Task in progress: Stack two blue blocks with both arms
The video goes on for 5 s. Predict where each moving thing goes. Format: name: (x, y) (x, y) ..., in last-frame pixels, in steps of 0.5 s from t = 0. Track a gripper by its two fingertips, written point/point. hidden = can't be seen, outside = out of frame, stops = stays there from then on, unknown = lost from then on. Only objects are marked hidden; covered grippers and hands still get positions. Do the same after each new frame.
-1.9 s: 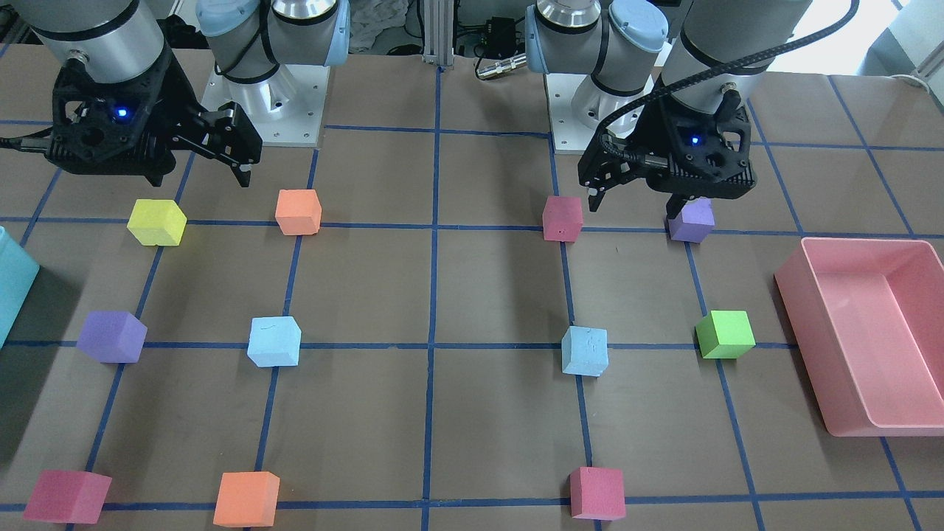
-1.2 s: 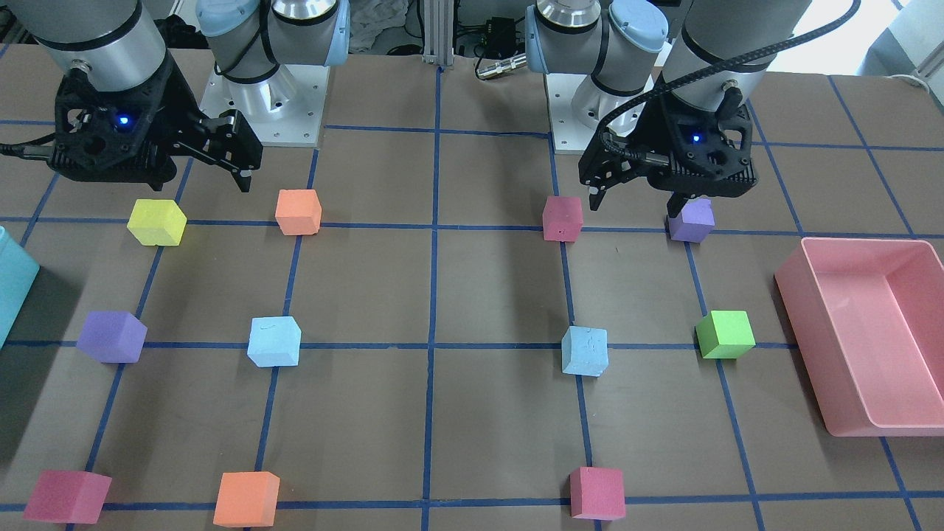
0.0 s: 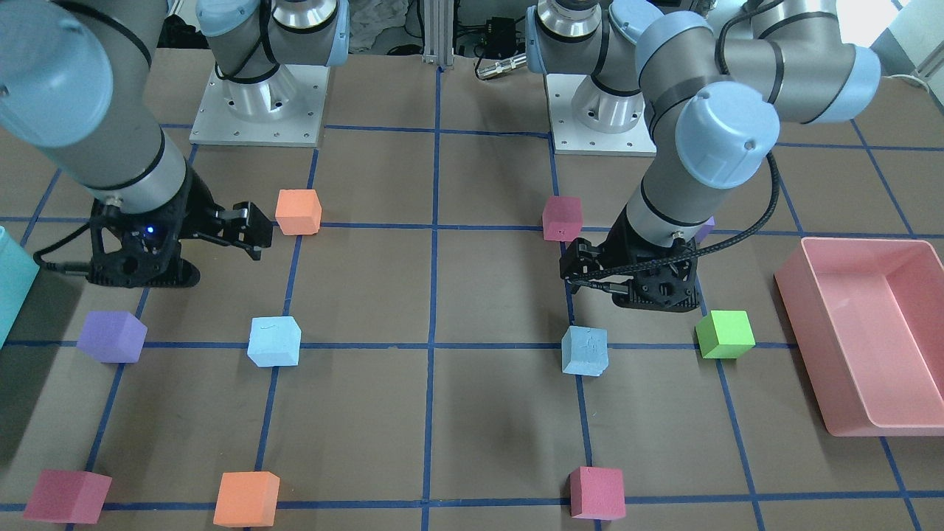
light blue block: (274, 341) (274, 341) (274, 341) (277, 342) (289, 345) (320, 345) (384, 341) (422, 340) (428, 340) stops
light blue block: (584, 351) (584, 351) (584, 351) (585, 352) (587, 354) (590, 357) (593, 361) (595, 363) (596, 364) (568, 355) (516, 338)
robot's left gripper: (636, 291)/(575, 286) (614, 323)/(559, 319) (606, 340)/(554, 336) (613, 349)/(561, 347) (607, 354)/(571, 353) (602, 360)/(570, 359) (605, 362)/(572, 360) (612, 362)/(579, 360) (608, 360)/(575, 358) (607, 360)/(573, 358) (575, 350)/(541, 348)
robot's right gripper: (256, 249)/(182, 249) (277, 333)/(212, 334) (297, 335)/(240, 336) (301, 343)/(248, 344) (293, 357)/(258, 358) (349, 354)/(312, 351) (427, 342)/(392, 338) (449, 348)/(416, 345) (448, 349)/(414, 346) (455, 351)/(401, 346) (406, 348)/(346, 342)

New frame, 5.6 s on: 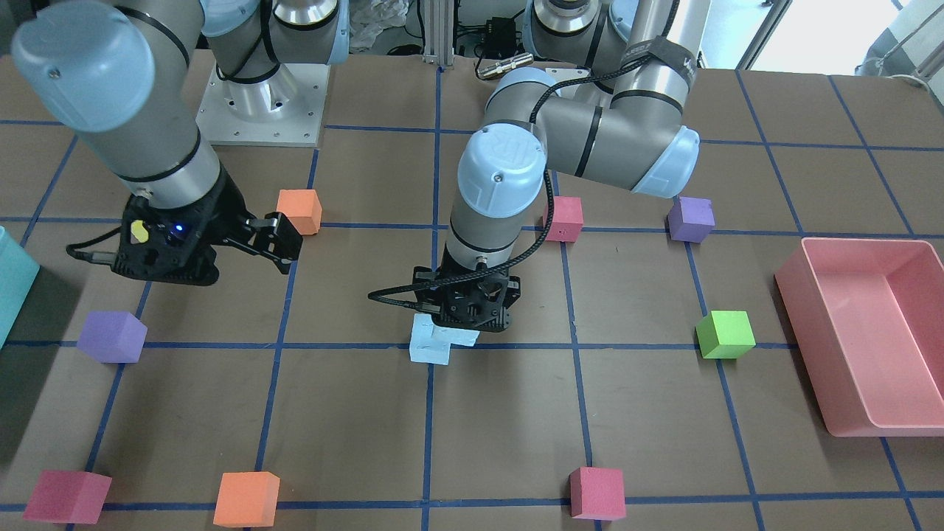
light blue block: (456, 319) (437, 318) stops
robot's left gripper: (475, 319)/(442, 316) (443, 315)/(411, 311) (452, 327)/(420, 324) (454, 327)/(422, 325) (452, 327)/(420, 325) (457, 327)/(414, 325) (450, 318)/(391, 312) (533, 281)/(465, 270) (643, 234)/(570, 220) (655, 204)/(581, 191) (660, 195)/(585, 182)
robot's right gripper: (287, 269)/(218, 263) (264, 235)/(192, 228) (263, 204)/(190, 198) (262, 189)/(190, 183) (249, 190)/(174, 181) (250, 186)/(175, 177) stops

